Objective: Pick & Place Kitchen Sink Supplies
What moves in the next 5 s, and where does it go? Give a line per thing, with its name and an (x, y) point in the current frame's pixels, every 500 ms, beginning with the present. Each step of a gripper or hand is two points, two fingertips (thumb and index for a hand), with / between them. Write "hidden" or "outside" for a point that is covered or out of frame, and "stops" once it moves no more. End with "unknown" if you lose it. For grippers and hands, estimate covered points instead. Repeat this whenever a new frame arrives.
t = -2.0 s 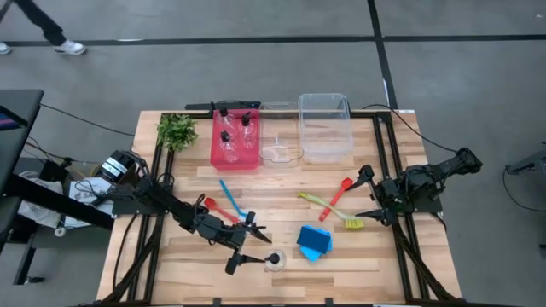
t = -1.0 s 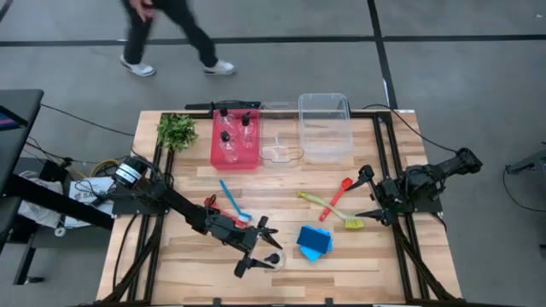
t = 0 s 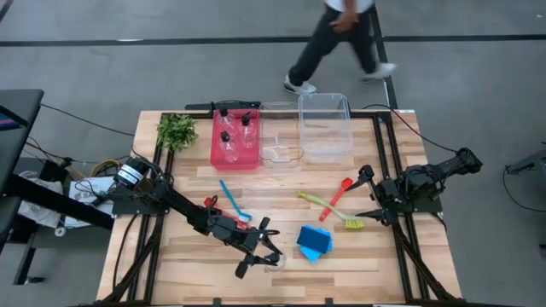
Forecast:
clear pump bottle: (275, 260) (276, 258) (275, 222) (252, 181) (243, 181) (219, 233) (198, 255) (191, 250) (191, 248) (190, 250) (189, 253)
human hand: (333, 23)/(335, 31) (449, 4)/(451, 13) outside outside outside outside outside outside outside outside outside
robot's left gripper: (281, 257)/(277, 266) (282, 254)/(278, 263) (275, 214)/(276, 224) (253, 165)/(258, 174) (249, 137)/(255, 144) (252, 141)/(256, 146) (240, 173)/(245, 182) (231, 209)/(232, 219) (209, 244)/(207, 251) (212, 246)/(210, 253) (208, 250)/(203, 260)

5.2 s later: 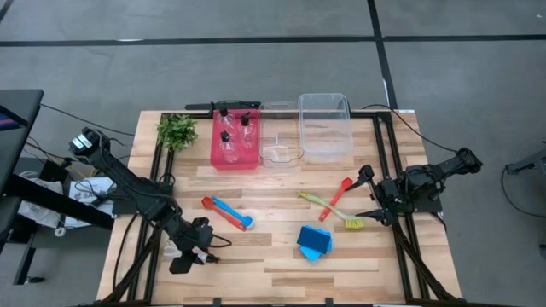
robot's left gripper: (207, 253)/(203, 264) (208, 266)/(203, 276) (199, 280)/(188, 290) (200, 242)/(192, 254) (204, 250)/(199, 262) (210, 254)/(207, 269) (213, 248)/(210, 265) (212, 245)/(210, 262) (214, 246)/(211, 262) (215, 247)/(212, 262) (214, 250)/(213, 260)

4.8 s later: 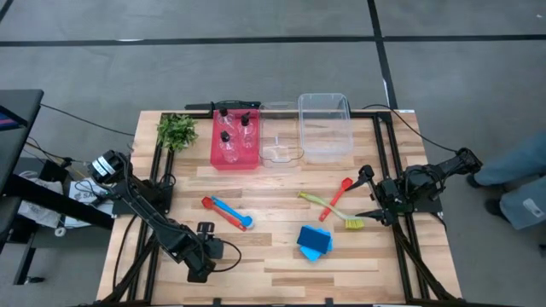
clear pump bottle: (190, 252) (190, 252) (191, 253) (203, 252) (217, 246) (226, 236) (235, 224) (243, 213) (251, 194) (249, 170) (246, 146)
robot's left gripper: (214, 249)/(212, 260) (215, 251)/(213, 260) (217, 252)/(216, 262) (229, 250)/(228, 259) (242, 244)/(241, 254) (245, 230)/(245, 241) (251, 214)/(252, 225) (256, 201)/(258, 212) (259, 171)/(263, 181) (256, 135)/(263, 142) (250, 120)/(257, 126)

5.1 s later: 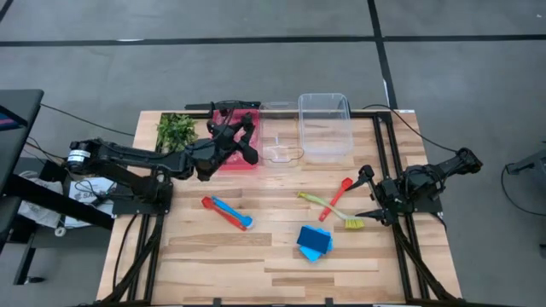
robot's left gripper: (247, 120)/(255, 125) (238, 125)/(246, 130) (245, 127)/(251, 132) (249, 131)/(256, 136) (249, 131)/(256, 136) (248, 130)/(257, 137) (248, 133)/(257, 140) (239, 127)/(249, 136) (222, 151)/(224, 164) (199, 211)/(192, 227) (183, 191)/(182, 207)

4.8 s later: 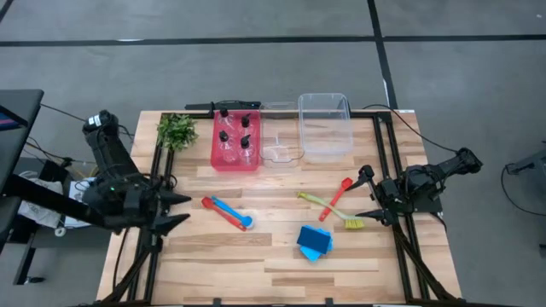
robot's left gripper: (191, 198)/(189, 214) (170, 201)/(162, 216) (181, 212)/(165, 229) (231, 164)/(228, 177) (217, 158)/(219, 169) (219, 163)/(220, 174) (223, 166)/(225, 175) (223, 163)/(224, 171) (224, 171)/(224, 180) (225, 177)/(223, 186) (225, 176)/(223, 185)
robot's right gripper: (356, 215)/(346, 191) (348, 201)/(345, 177) (346, 193)/(345, 170) (347, 192)/(346, 168) (350, 189)/(346, 168) (378, 165)/(363, 153) (378, 157)/(364, 147) (350, 169)/(349, 154) (336, 185)/(339, 171) (324, 208)/(328, 195) (313, 212)/(316, 202)

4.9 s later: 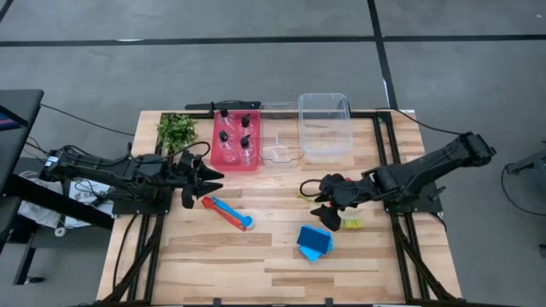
green dish brush: (333, 211) (333, 211) (333, 211) (331, 213) (331, 215) (327, 216) (318, 212) (300, 203) (299, 164) (318, 119) (324, 107)
robot's left gripper: (225, 176)/(223, 185) (226, 181)/(224, 190) (228, 187)/(226, 196) stops
robot's right gripper: (313, 211)/(316, 201) (309, 215)/(313, 206) (309, 208)/(312, 199) (309, 209)/(313, 200) (311, 209)/(312, 205) (308, 212)/(310, 208) (294, 207)/(295, 203) (281, 199)/(281, 194) (285, 149)/(288, 144) (316, 92)/(320, 89) (317, 88)/(321, 87)

